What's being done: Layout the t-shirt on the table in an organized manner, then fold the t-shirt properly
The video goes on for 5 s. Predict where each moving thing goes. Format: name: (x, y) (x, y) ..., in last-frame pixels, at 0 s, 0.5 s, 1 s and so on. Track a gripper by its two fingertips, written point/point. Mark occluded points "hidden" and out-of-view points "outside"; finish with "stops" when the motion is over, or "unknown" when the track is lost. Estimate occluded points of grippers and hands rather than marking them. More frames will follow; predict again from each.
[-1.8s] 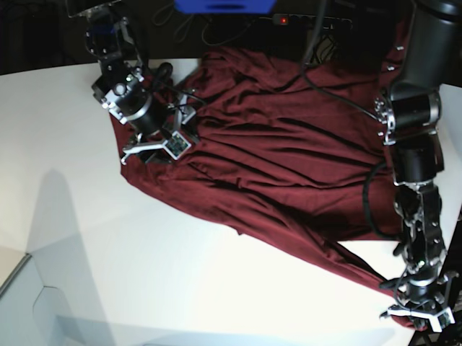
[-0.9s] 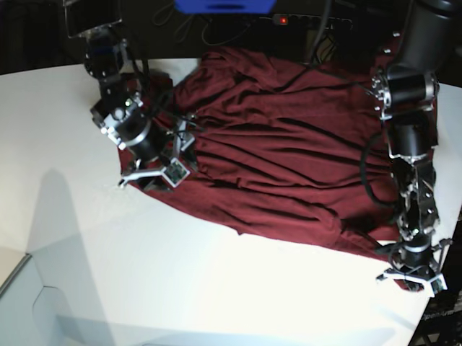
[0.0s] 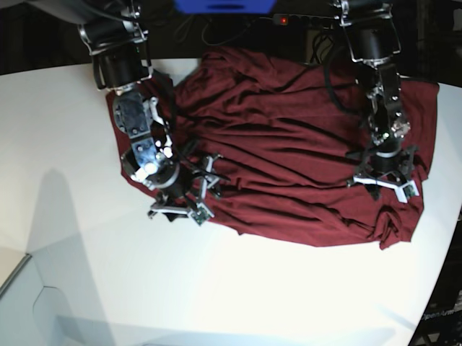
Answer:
dark red long-sleeve t-shirt: (282, 151) (284, 151) (271, 157) (273, 158) (273, 158) (273, 158) (272, 159) stops
robot's left gripper: (390, 195)/(375, 203) (388, 175)/(373, 183) (389, 176)/(375, 183) (400, 197)/(384, 205) (398, 177)/(383, 184) (412, 210)/(396, 218) (375, 228)/(359, 234) (375, 235)/(360, 242) (371, 226)/(358, 232) (370, 243)/(369, 244) (387, 299)/(386, 300)
robot's right gripper: (217, 199)/(197, 214) (201, 217)/(182, 230) (136, 254)/(114, 257) (178, 258)/(155, 266) (178, 240)/(157, 247) (161, 250)/(138, 255) (170, 221)/(145, 229) (170, 194)/(146, 203) (158, 187)/(133, 194) (158, 183)/(134, 190) (155, 177)/(131, 184)

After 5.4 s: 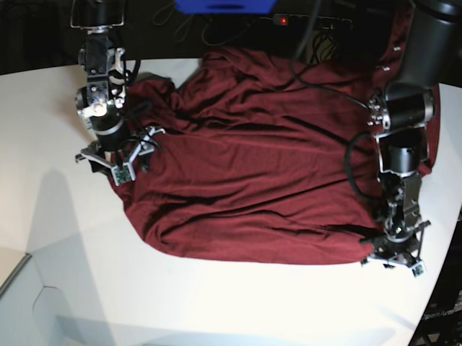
dark red long-sleeve t-shirt: (274, 162) (275, 163) (274, 162) (249, 170) (239, 174) (238, 175) (238, 175) (238, 175) (238, 175) (239, 176) (241, 176)
robot's left gripper: (397, 268)/(389, 273) (401, 232)/(393, 237) (388, 219)/(380, 223) (369, 257)/(361, 260) (374, 280)/(366, 284) (368, 245)/(360, 248) (387, 246)/(379, 250) (357, 239)/(349, 241) (363, 226)/(363, 226) (380, 242)/(380, 242) (369, 269)/(358, 274)
robot's right gripper: (145, 174)/(121, 181) (146, 214)/(132, 218) (152, 227)/(151, 227) (105, 238)/(104, 238) (103, 261)/(103, 261) (112, 219)/(111, 219) (121, 162)/(120, 162) (119, 164)/(118, 164) (114, 164)/(113, 164) (116, 152)/(115, 152) (115, 161)/(114, 161)

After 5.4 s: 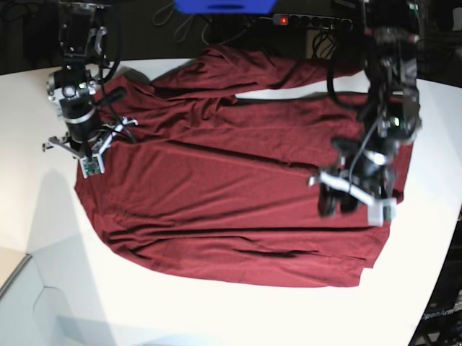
robot's left gripper: (342, 207)/(323, 208) (363, 118)/(333, 111) (354, 86)/(327, 71) (356, 90)/(329, 74) (339, 86)/(314, 66) (342, 83)/(317, 65) (344, 89)/(319, 73) (336, 91)/(320, 80) (333, 106)/(319, 98) (328, 108)/(326, 107) (340, 130)/(338, 129)
robot's right gripper: (101, 167)/(100, 167) (108, 168)/(107, 168) (112, 167)/(111, 167) (112, 166)/(111, 166) (112, 167)/(111, 167) (111, 167)/(110, 167) (110, 173)/(109, 173) (106, 179)/(104, 179) (102, 180)/(101, 181) (102, 184)/(101, 184) (110, 165)/(109, 165)

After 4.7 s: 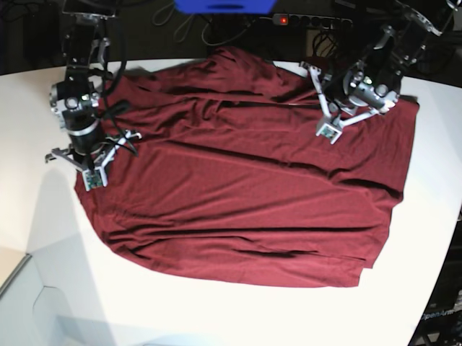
robot's left gripper: (325, 99)/(324, 98) (340, 159)/(338, 157) (321, 163)/(311, 157) (326, 117)/(306, 105) (331, 91)/(312, 80) (336, 96)/(317, 86) (330, 93)/(316, 85) (327, 97)/(325, 96) (412, 144)/(410, 144) outside (440, 105)/(439, 105)
robot's right gripper: (105, 179)/(104, 180) (110, 165)/(109, 165) (102, 165)/(102, 166) (104, 166)/(103, 167) (107, 170)/(106, 170) (106, 168)/(105, 168) (106, 170)/(105, 170) (106, 170)/(105, 170) (107, 172)/(106, 172) (110, 167)/(109, 168) (110, 162)/(109, 162)

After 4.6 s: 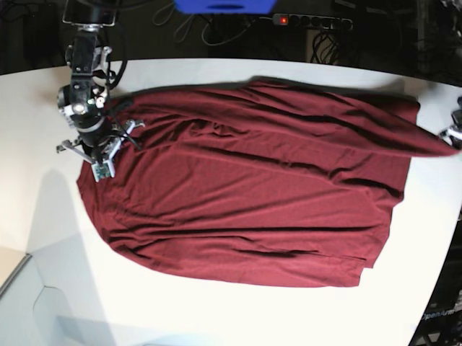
robot's left gripper: (460, 147)/(459, 147) (440, 103)/(439, 103) (437, 97)/(436, 98) (419, 96)/(418, 96) (443, 109)/(431, 115) (412, 156)/(411, 156) (396, 151)/(396, 151) (404, 178)/(404, 178) (400, 199)/(400, 199) (415, 182)/(415, 182) (448, 159)/(424, 171)
robot's right gripper: (112, 164)/(111, 165) (108, 162)/(107, 162) (93, 177)/(93, 178) (89, 183)/(88, 183) (89, 183)/(89, 183) (96, 181)/(95, 181) (95, 180)/(94, 180) (97, 184)/(96, 184) (88, 185)/(87, 185) (76, 194)/(75, 194) (95, 174)/(84, 176)

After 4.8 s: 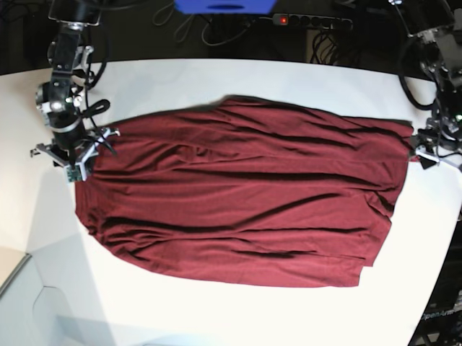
robot's left gripper: (451, 152)/(426, 163) (436, 154)/(415, 166) (417, 160)/(409, 164) (442, 190)/(442, 190) (441, 157)/(424, 171) (436, 154)/(421, 166) (430, 160)/(429, 161) outside outside outside outside
robot's right gripper: (90, 175)/(79, 177) (97, 165)/(86, 167) (97, 165)/(86, 167) (97, 162)/(86, 164) (98, 161)/(87, 163) (92, 157)/(81, 159) (92, 157)/(81, 159) (94, 157)/(83, 159) (131, 158)/(119, 164) (181, 138)/(160, 151) (181, 130)/(160, 143)

